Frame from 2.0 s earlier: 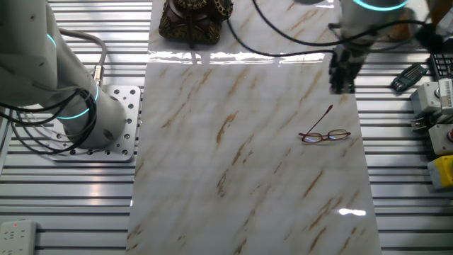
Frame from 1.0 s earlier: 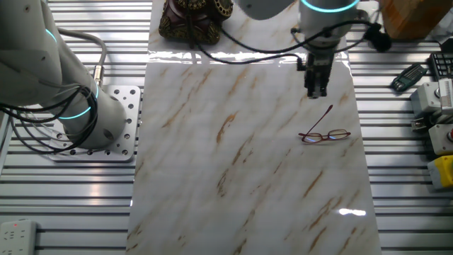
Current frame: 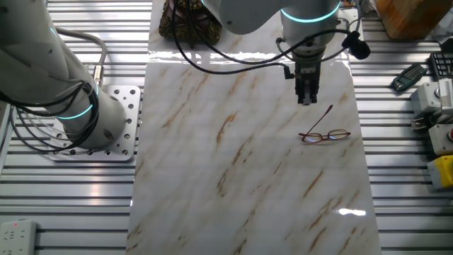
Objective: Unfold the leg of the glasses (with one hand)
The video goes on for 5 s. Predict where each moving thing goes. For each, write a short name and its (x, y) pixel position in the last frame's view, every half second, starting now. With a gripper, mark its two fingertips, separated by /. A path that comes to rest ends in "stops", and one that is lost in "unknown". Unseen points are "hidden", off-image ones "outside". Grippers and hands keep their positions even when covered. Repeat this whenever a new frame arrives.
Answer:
gripper: (306, 103)/(306, 103) (306, 103)/(306, 103) (305, 104)/(305, 104) (302, 106)/(302, 106) (303, 111)/(303, 111) (303, 116)/(303, 116) (304, 121)/(304, 121) (307, 123)/(307, 123) stops

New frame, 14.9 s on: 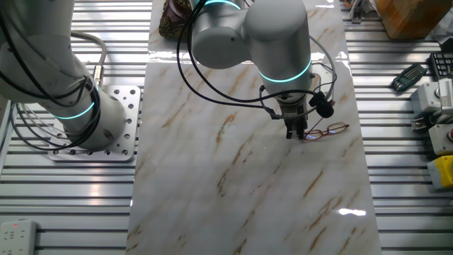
red-framed glasses: (324, 126) (326, 125) (327, 125) (330, 124) (333, 122) (336, 119) (339, 112) (339, 110) (337, 108) stops
gripper: (301, 134)/(301, 135) (302, 131)/(302, 133) (304, 129)/(304, 130) (307, 125)/(307, 127) (312, 121)/(312, 123) (312, 114)/(312, 116) (314, 106)/(314, 108) (314, 101)/(314, 103) (313, 99)/(313, 101) stops

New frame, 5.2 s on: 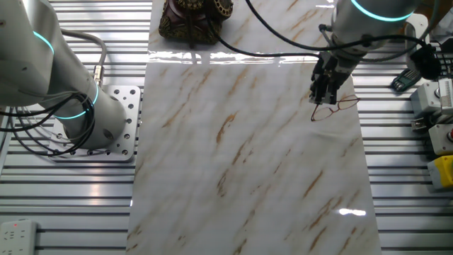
red-framed glasses: (333, 108) (332, 108) (331, 109) (331, 110) (332, 113) (333, 115) (334, 118) (335, 121) (337, 121) (344, 118) (346, 118)
gripper: (313, 98)/(313, 100) (310, 96)/(310, 97) (310, 96)/(310, 98) (309, 96)/(309, 98) (313, 103)/(313, 105) (313, 106)/(313, 107) (316, 109)/(316, 110) (316, 110)/(316, 111) (317, 110)/(317, 111) (325, 108)/(325, 110) (324, 108)/(324, 110)

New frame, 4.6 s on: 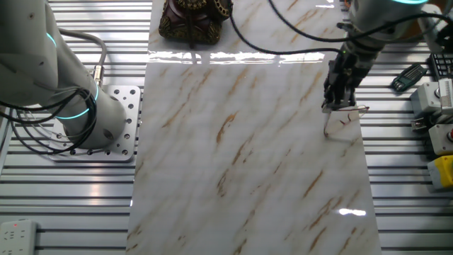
red-framed glasses: (344, 118) (346, 118) (349, 117) (350, 116) (350, 111) (347, 112) (349, 112) (360, 108) (366, 100) stops
gripper: (325, 108)/(325, 110) (324, 108)/(324, 110) (324, 108)/(325, 110) (325, 107)/(325, 109) (325, 104)/(325, 105) (324, 102)/(324, 103) (324, 102)/(324, 103) (324, 100)/(324, 104) (324, 95)/(324, 108) (323, 92)/(323, 105) (327, 84)/(328, 97)

